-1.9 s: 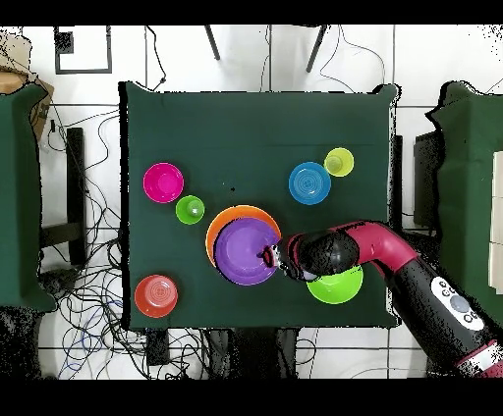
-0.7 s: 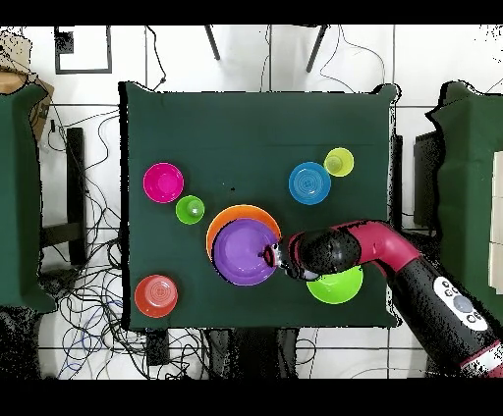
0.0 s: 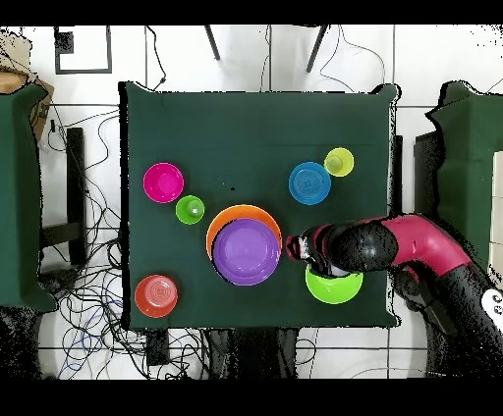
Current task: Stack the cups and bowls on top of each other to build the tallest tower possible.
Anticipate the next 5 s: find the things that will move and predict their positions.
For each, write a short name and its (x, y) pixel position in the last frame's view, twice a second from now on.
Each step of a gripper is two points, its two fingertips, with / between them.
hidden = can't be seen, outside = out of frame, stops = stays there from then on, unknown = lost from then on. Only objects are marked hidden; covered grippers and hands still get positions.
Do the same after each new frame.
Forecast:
gripper: (290, 245)/(304, 243) (307, 245)/(323, 243) (312, 245)/(328, 243) (315, 259)/(331, 257) (312, 258)/(328, 255) (313, 230)/(328, 230) (315, 208)/(328, 208) (314, 206)/(328, 206) (329, 218)/(343, 219) (344, 223)/(359, 223) (343, 224)/(358, 225)

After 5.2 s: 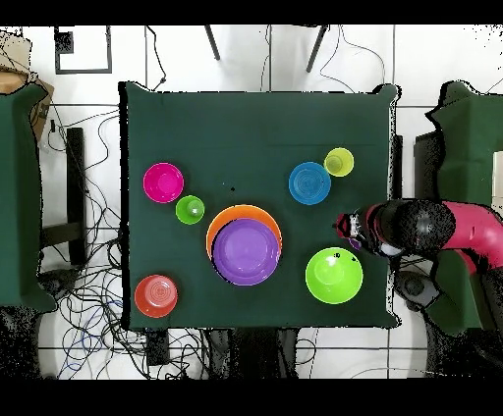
gripper: (340, 225)/(355, 225) (336, 225)/(351, 225) (336, 222)/(350, 222) (338, 215)/(353, 215) (338, 208)/(352, 209) (338, 204)/(352, 205) (339, 198)/(353, 198) (344, 196)/(357, 195) (350, 198)/(363, 197) (355, 196)/(369, 194) (360, 192)/(373, 191)

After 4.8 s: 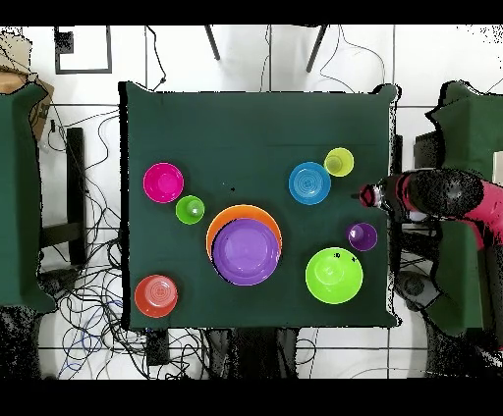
gripper: (358, 194)/(371, 193) (361, 191)/(374, 189) (361, 188)/(374, 187) (355, 184)/(368, 183) (349, 181)/(361, 180) (348, 183)/(360, 182) (351, 184)/(363, 183) (356, 185)/(369, 183) (368, 185)/(381, 182) (380, 178)/(394, 175) (377, 167)/(391, 164)

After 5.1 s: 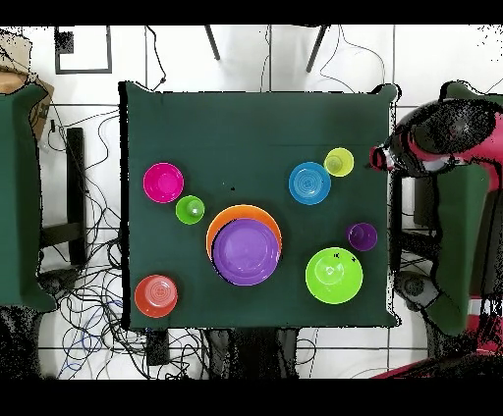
gripper: (373, 165)/(388, 161) (364, 161)/(379, 157) (363, 161)/(378, 157) (364, 159)/(379, 154) (363, 153)/(378, 149) (355, 149)/(370, 145) (348, 151)/(363, 146) (351, 151)/(366, 146) (355, 150)/(370, 146) (350, 156)/(364, 152) (353, 162)/(367, 158)

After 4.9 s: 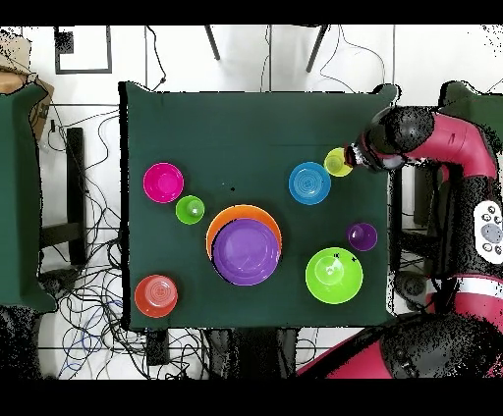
yellow-green cup: (339, 162) (339, 162) (339, 162) (339, 162) (342, 169) (342, 168) (345, 169) (349, 171) (348, 172) stops
gripper: (351, 161)/(366, 157) (353, 162)/(368, 158) (351, 163)/(365, 159) (344, 167)/(357, 163) (347, 170)/(360, 165) (349, 169)/(362, 165) (356, 171)/(370, 167) (360, 169)/(368, 167) (361, 166)/(361, 166) stops

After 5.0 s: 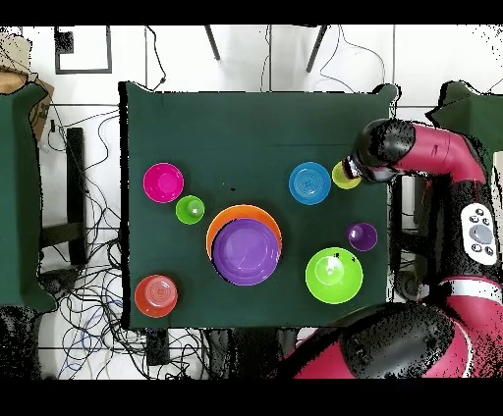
yellow-green cup: (347, 175) (347, 184) (353, 186) (355, 183) (349, 189) (342, 197) (333, 205) (326, 222) (317, 239) (319, 235) (314, 229)
gripper: (360, 172)/(360, 172) (361, 180)/(361, 180) (370, 183)/(370, 183) (374, 179)/(374, 179) (367, 186)/(367, 186) (359, 193)/(359, 193) (350, 200)/(350, 200) (342, 217)/(342, 217) (333, 234)/(333, 234) (337, 230)/(337, 230) (333, 224)/(333, 224)

